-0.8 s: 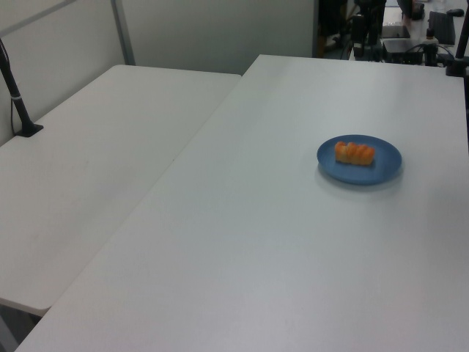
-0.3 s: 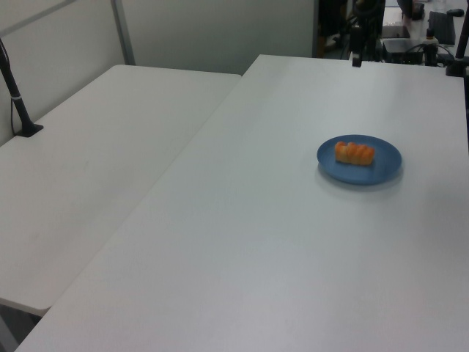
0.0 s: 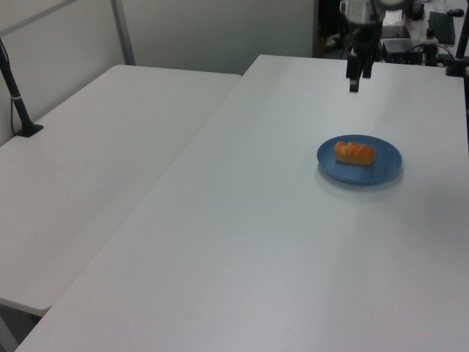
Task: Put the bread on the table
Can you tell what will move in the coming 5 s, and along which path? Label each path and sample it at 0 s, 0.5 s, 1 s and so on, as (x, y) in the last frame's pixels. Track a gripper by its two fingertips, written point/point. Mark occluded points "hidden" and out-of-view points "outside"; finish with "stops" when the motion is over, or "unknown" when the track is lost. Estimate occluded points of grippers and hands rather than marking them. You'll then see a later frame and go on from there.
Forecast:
orange bread loaf: (355, 153) (355, 153) (355, 153) (355, 153) (355, 140) (358, 108) (367, 65) (395, 38) (394, 54) (386, 85) (385, 90)
gripper: (366, 78)/(354, 91) (363, 117)/(355, 132) (357, 139)/(351, 156) (355, 149)/(353, 157) (353, 148)/(353, 150) (356, 108)/(355, 110) (366, 63)/(365, 64) (396, 37)/(396, 39) (394, 54)/(394, 56) (386, 86)/(386, 88) (385, 89)/(381, 100)

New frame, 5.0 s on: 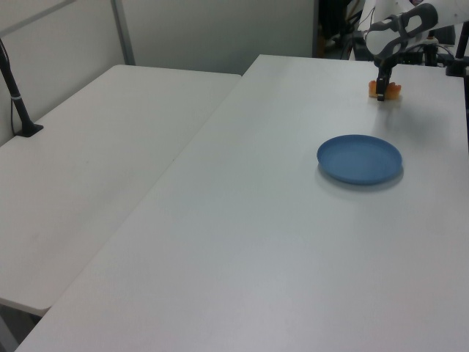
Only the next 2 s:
gripper: (385, 89)/(381, 100) (384, 86)/(379, 101) (384, 85)/(379, 100) (384, 74)/(377, 88) (375, 48)/(364, 58)

